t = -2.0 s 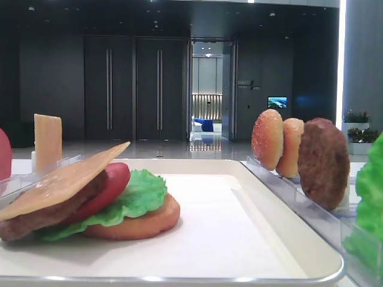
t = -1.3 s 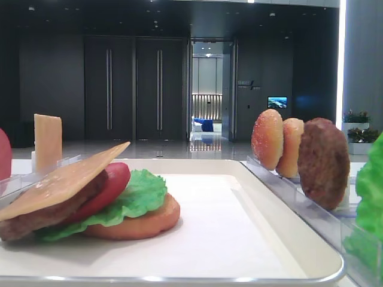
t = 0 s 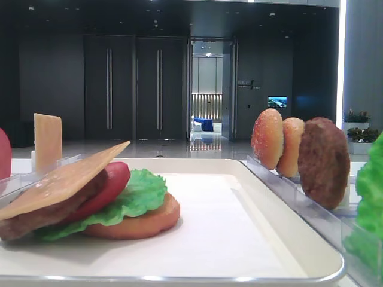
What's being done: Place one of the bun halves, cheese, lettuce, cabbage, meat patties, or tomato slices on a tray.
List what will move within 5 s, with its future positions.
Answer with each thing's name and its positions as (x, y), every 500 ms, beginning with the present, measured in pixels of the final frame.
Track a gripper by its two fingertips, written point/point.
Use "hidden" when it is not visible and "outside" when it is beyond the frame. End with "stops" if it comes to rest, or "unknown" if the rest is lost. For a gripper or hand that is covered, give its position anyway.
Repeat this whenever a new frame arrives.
sesame top bun half: (267, 139) (267, 139) (267, 139) (267, 139) (267, 139) (267, 140) (265, 139) (264, 139) (257, 111) (251, 87) (263, 63)
robot's right gripper: outside (366, 92)/outside (229, 77)/(263, 84) (228, 104)/(258, 106) (222, 117)/(251, 122) (223, 128)/(251, 131) (228, 135)/(256, 137) (239, 137)/(247, 137) (229, 105)/(237, 106) (218, 74)/(227, 76) (222, 46)/(233, 49)

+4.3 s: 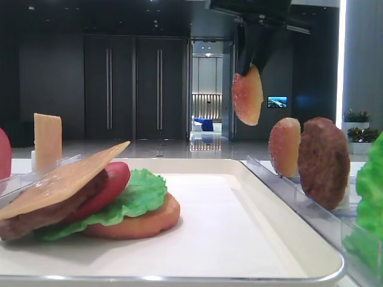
sesame top bun half: (247, 95) (259, 72) (274, 54) (279, 44) (268, 40) (193, 21) (67, 5) (45, 37) (45, 77) (46, 116) (62, 125)
brown meat patty: (52, 204) (52, 204) (52, 204) (52, 204) (52, 204) (52, 204) (52, 204) (52, 204) (53, 203) (54, 203) (60, 201)
robot's right gripper: (221, 85)/(229, 88) (208, 45)/(218, 48) (245, 28)/(258, 33) (230, 8)/(244, 14) (217, 4)/(232, 11) outside outside outside (14, 80)/(28, 91) outside/(6, 85) outside/(5, 86)

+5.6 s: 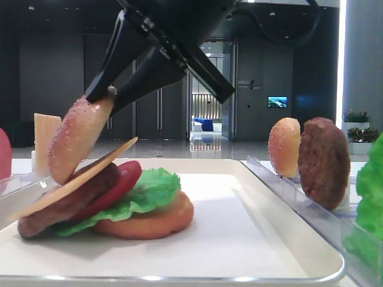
sesame top bun half: (81, 136) (102, 149) (105, 153) stops
yellow cheese slice: (73, 180) (83, 182) stops
brown meat patty: (69, 199) (78, 199) stops
red tomato slice: (101, 193) (110, 192) stops
green lettuce leaf: (118, 202) (125, 202) stops
flat bottom bun half: (143, 214) (151, 210) stops
robot's right gripper: (45, 106)/(57, 115) (76, 117)/(98, 132) (110, 121)/(153, 148) (167, 44)/(209, 73) (284, 74)/(330, 79) outside outside stops

